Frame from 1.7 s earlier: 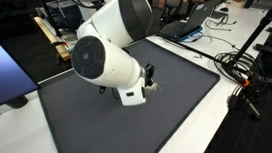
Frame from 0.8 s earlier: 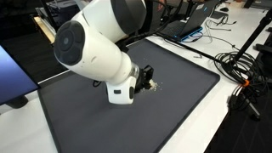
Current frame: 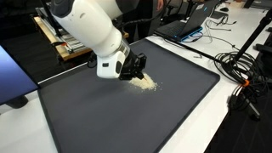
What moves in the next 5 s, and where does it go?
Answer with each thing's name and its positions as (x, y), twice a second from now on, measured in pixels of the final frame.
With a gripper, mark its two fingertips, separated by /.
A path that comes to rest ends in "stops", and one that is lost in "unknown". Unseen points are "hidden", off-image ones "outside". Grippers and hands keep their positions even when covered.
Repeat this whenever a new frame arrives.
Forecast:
thin wooden stick: (144, 78) (143, 73) (140, 76) (134, 80) (136, 78) (140, 73) (144, 65) (143, 63) (145, 59) (146, 60) (143, 68)
gripper: (138, 77)/(141, 76) (137, 72)/(140, 71) (133, 75)/(135, 73) (128, 78)/(130, 76) (130, 75)/(132, 74) (134, 69)/(136, 68) (140, 60)/(143, 59) (140, 58)/(142, 56) (144, 52)/(146, 51) (146, 55)/(148, 54) (143, 63)/(144, 62)

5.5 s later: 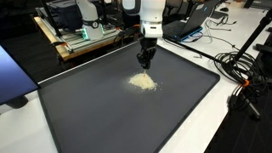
thin wooden stick: (145, 73) (145, 74) (146, 74) (146, 73) (146, 72) (148, 67) (150, 63) (153, 64) (155, 70) (157, 70) (158, 71)
gripper: (145, 69)/(146, 68) (145, 70)/(146, 70) (146, 70)/(147, 69) (146, 70)/(147, 69) (147, 68)/(148, 67) (149, 62)/(150, 61) (153, 57)/(153, 57) (157, 58)/(157, 59) (159, 64)/(159, 65) (163, 67)/(163, 68) (165, 68)/(164, 68)

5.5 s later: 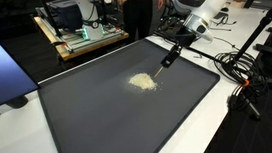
thin wooden stick: (159, 71) (157, 72) (154, 75) hidden (144, 81) (136, 77) (130, 73) (128, 67) (129, 61) (131, 58) (129, 60)
gripper: (164, 67)/(164, 66) (161, 68)/(161, 67) (152, 76)/(153, 74) (145, 83)/(147, 80) (138, 81)/(140, 79) (129, 76)/(130, 74) (124, 71)/(125, 70) (122, 64)/(124, 63) (123, 55)/(125, 54) (127, 52)/(130, 51) (126, 56)/(129, 55)

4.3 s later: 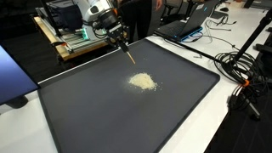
thin wooden stick: (131, 57) (131, 59) (127, 62) (130, 57) (137, 56) (137, 65) (136, 72) (136, 75) (137, 75) (136, 75) (135, 75)
gripper: (125, 53)/(128, 51) (127, 54)/(129, 53) (124, 58)/(126, 57) (127, 52)/(128, 51) (138, 48)/(139, 47) (137, 61)/(139, 61) (136, 69)/(138, 68) (135, 71)/(137, 71) stops

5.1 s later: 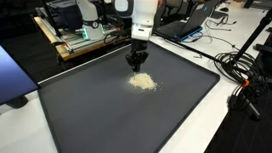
thin wooden stick: (135, 75) (135, 73) (140, 67) (143, 58) (146, 58) (147, 62) (151, 64) (156, 65) (158, 65) (159, 63) (156, 65)
gripper: (135, 72)/(136, 71) (135, 69)/(137, 69) (141, 60)/(143, 60) (146, 52)/(147, 53) (149, 52)/(150, 53) (152, 57)/(152, 58) (155, 61)/(155, 62) (162, 60)/(161, 61) (162, 60)/(162, 60) (162, 59)/(162, 58) (158, 62)/(159, 61)

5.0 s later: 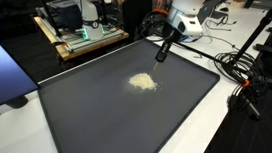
thin wooden stick: (156, 65) (156, 71) (154, 76) hidden (146, 88) (139, 82) (136, 79) (134, 76) (132, 76) (130, 74) (131, 69)
gripper: (158, 62)/(159, 61) (155, 68)/(157, 66) (155, 76)/(156, 75) (147, 84)/(149, 82) (140, 87)/(142, 85) (133, 82)/(135, 79) (127, 77)/(128, 75) (127, 74)/(129, 73) (127, 74)/(129, 72) (124, 72)/(126, 71) (124, 66)/(126, 64)

